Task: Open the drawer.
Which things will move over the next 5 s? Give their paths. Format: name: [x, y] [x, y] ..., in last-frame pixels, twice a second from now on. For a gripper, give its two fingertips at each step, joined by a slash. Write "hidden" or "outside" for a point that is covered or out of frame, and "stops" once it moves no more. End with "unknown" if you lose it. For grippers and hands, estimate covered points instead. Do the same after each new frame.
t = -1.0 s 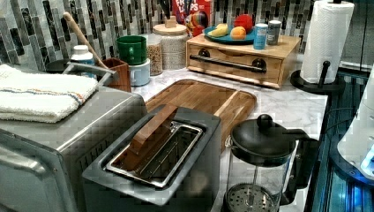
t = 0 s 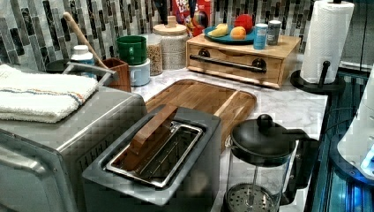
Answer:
black robot gripper: [165, 21]/[192, 17] [193, 39]/[210, 27] [216, 50]/[229, 36] [213, 48]/[225, 36] [213, 48]/[224, 35] [215, 54]/[225, 42] [222, 70]/[231, 57] [229, 83]/[237, 69] [223, 79]/[234, 65] [219, 78]/[232, 64] [214, 79]/[230, 66]

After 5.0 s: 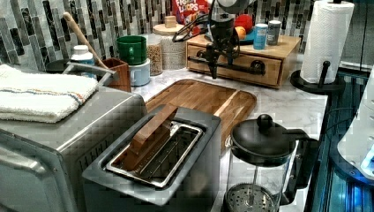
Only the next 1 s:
wooden drawer with black handle: [233, 64] [224, 72] [219, 77]
black robot gripper: [214, 79]/[230, 66] [194, 95]/[211, 79] [183, 106]/[200, 88]

